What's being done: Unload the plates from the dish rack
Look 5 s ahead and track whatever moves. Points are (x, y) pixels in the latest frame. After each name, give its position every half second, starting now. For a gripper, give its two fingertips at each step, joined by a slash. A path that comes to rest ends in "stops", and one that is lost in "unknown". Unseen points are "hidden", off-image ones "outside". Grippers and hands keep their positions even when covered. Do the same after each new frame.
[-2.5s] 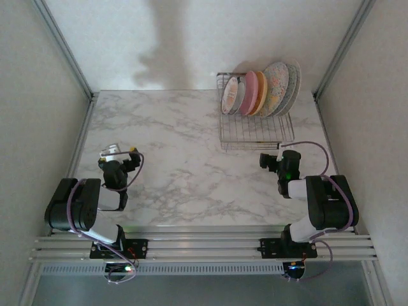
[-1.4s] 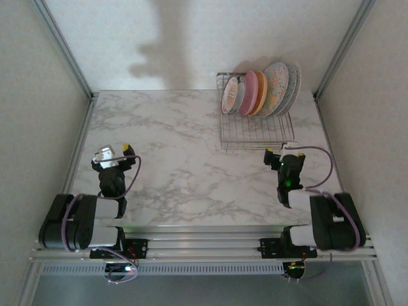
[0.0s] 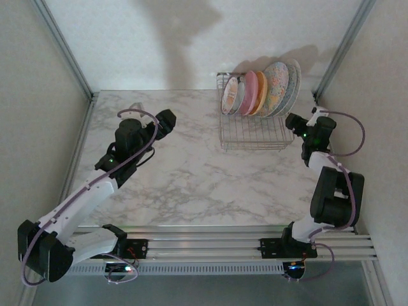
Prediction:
cream plaid plate: (287, 88) (287, 88) (287, 88) (287, 88) (289, 87) (291, 85) (293, 84) (300, 79) (315, 72) (316, 62) (268, 64)
robot's left gripper: (154, 123)/(171, 112) (155, 126)/(171, 117) (159, 123)/(175, 116) (163, 122)/(178, 116) (163, 120)/(177, 114) (163, 120)/(177, 114) (163, 120)/(177, 114) (165, 118)/(179, 113) (166, 119)/(179, 113) (173, 119)/(185, 113) (193, 111)/(201, 101)
robot's right gripper: (292, 115)/(307, 122) (290, 110)/(301, 112) (292, 103)/(300, 105) (289, 102)/(293, 103) (293, 100)/(293, 100) (294, 100)/(294, 100) (297, 99)/(298, 99) (306, 94)/(307, 94) (319, 91)/(320, 91) (329, 85)/(330, 85) (285, 84)/(285, 84)

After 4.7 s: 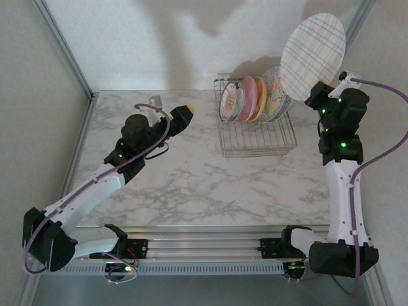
cream plaid plate: (312, 57) (238, 68) (225, 70) (212, 72) (199, 73) (175, 104) (172, 120) (175, 117) stops
robot's left gripper: (181, 116)/(192, 109) (196, 109)/(203, 99) (197, 105)/(200, 97) (198, 101)/(198, 100) (184, 97)/(184, 96) (162, 124)/(163, 123) (163, 135)/(163, 134) (166, 130)/(166, 129) (166, 130)/(168, 124) (165, 137)/(169, 125) (163, 143)/(167, 128)
robot's right gripper: (319, 83)/(320, 83) (257, 88)/(258, 89) (239, 95)/(240, 95) (236, 95)/(236, 96) (232, 92)/(243, 100) (239, 110)/(259, 113) (240, 126)/(259, 124) (239, 119)/(258, 116) (237, 119)/(257, 116) (241, 113)/(263, 110) (246, 107)/(269, 105)

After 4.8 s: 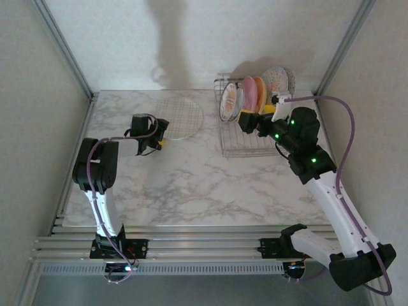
blue speckled plate: (281, 95) (281, 95) (281, 95) (281, 95) (281, 95) (281, 95) (281, 95) (281, 95) (281, 95) (278, 95) (286, 86)
robot's left gripper: (164, 140)/(168, 126) (158, 138)/(163, 122) (171, 123)/(179, 111) (174, 123)/(183, 116) (175, 124)/(184, 116) (177, 124)/(186, 116) (176, 123)/(185, 116) (176, 122)/(185, 115) (177, 118)/(186, 112) stops
robot's right gripper: (241, 112)/(263, 108) (280, 95)/(305, 102) (293, 97)/(307, 105) (290, 101)/(297, 105) (289, 100)/(295, 103) (288, 99)/(292, 101) (286, 100)/(289, 102) (282, 101)/(286, 103) (282, 102)/(285, 103) (279, 101)/(280, 102) (287, 93)/(288, 94)

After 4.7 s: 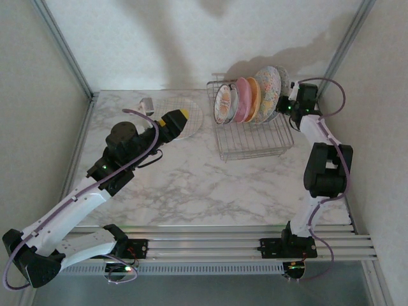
blue speckled plate: (276, 94) (293, 80) (310, 66) (313, 59) (294, 58) (267, 69) (254, 75) (246, 78) (225, 83) (189, 98) (166, 119)
robot's left gripper: (177, 117)/(186, 111) (178, 115)/(187, 109) (181, 113)/(190, 107) (199, 111)/(209, 104) (218, 108)/(226, 99) (225, 105)/(232, 96) (227, 104)/(232, 96) (228, 95)/(228, 94) (216, 95)/(216, 94) (177, 111)/(178, 109) (159, 133)/(159, 131)
robot's right gripper: (279, 102)/(280, 102) (293, 90)/(294, 90) (314, 83)/(315, 84) (321, 79)/(322, 79) (301, 79)/(302, 80) (280, 88)/(281, 90) (265, 94)/(266, 95) (259, 96)/(260, 97) (252, 100)/(262, 106) (240, 124)/(260, 118) (228, 135)/(248, 123)

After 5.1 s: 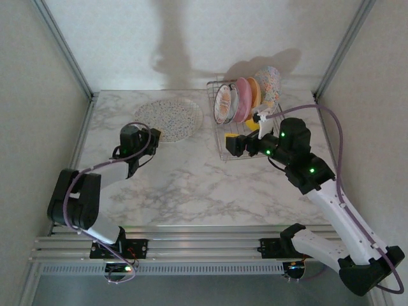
blue speckled plate: (164, 120) (170, 118) (174, 117) stops
robot's left gripper: (160, 133)/(160, 132) (166, 130)/(166, 129) (169, 127)/(169, 126) (169, 126)/(170, 125) (169, 126)/(170, 120) (166, 132)/(170, 121) (162, 136)/(168, 124) (157, 136)/(164, 123) (165, 112)/(174, 98) (187, 118)/(196, 112) (183, 122)/(192, 116)
robot's right gripper: (226, 135)/(245, 124) (221, 136)/(240, 124) (220, 136)/(239, 124) (219, 136)/(238, 125) (217, 135)/(237, 124) (217, 134)/(236, 124) (217, 133)/(237, 123) (224, 127)/(246, 118) (281, 96)/(303, 103) (271, 99)/(286, 104) (269, 101)/(280, 104)

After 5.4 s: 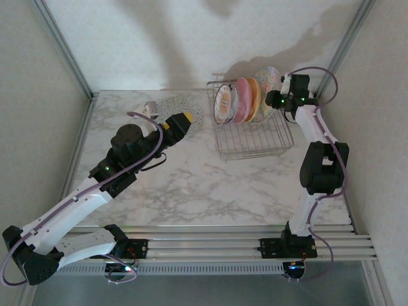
multicolored floral plate: (266, 95) (265, 94) (264, 93) (268, 88) (286, 73) (304, 58) (284, 70) (258, 78) (244, 81) (224, 83) (197, 84)
robot's left gripper: (182, 121)/(190, 115) (182, 122)/(191, 116) (183, 122)/(192, 116) (183, 122)/(192, 116) (187, 123)/(196, 116) (200, 120)/(210, 113) (218, 116)/(227, 107) (221, 111)/(226, 100) (224, 103)/(224, 101) (209, 99)/(209, 99) (164, 111)/(164, 111)
robot's right gripper: (269, 98)/(276, 100) (271, 99)/(274, 100) (272, 99)/(274, 99) (277, 92)/(278, 92) (296, 82)/(297, 82) (312, 73)/(314, 73) (294, 85)/(296, 86) (270, 90)/(271, 91) (261, 96)/(262, 97) (254, 92)/(264, 101) (233, 122)/(252, 116)

